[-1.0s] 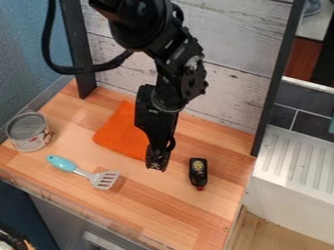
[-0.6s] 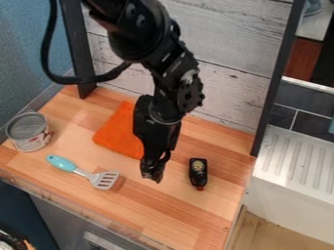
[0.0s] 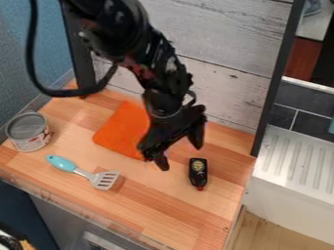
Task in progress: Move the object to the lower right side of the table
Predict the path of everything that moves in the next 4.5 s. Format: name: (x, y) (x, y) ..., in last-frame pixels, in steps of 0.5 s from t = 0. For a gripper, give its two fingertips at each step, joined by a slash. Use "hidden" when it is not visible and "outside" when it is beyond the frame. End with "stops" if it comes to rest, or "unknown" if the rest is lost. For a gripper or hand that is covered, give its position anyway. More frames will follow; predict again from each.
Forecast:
black bottle with red cap: (198, 173) (199, 173) (201, 172) (203, 170) (206, 169) (192, 167) (169, 175) (160, 196) (161, 207) (161, 218)
black robot gripper: (165, 169)/(199, 148) (179, 167)/(215, 156) (185, 171)/(216, 161) (191, 175)/(217, 166) (196, 179)/(218, 171) (182, 178)/(204, 167) (161, 186)/(181, 173) (153, 208)/(173, 190) (153, 221)/(175, 198) (152, 234)/(178, 206)

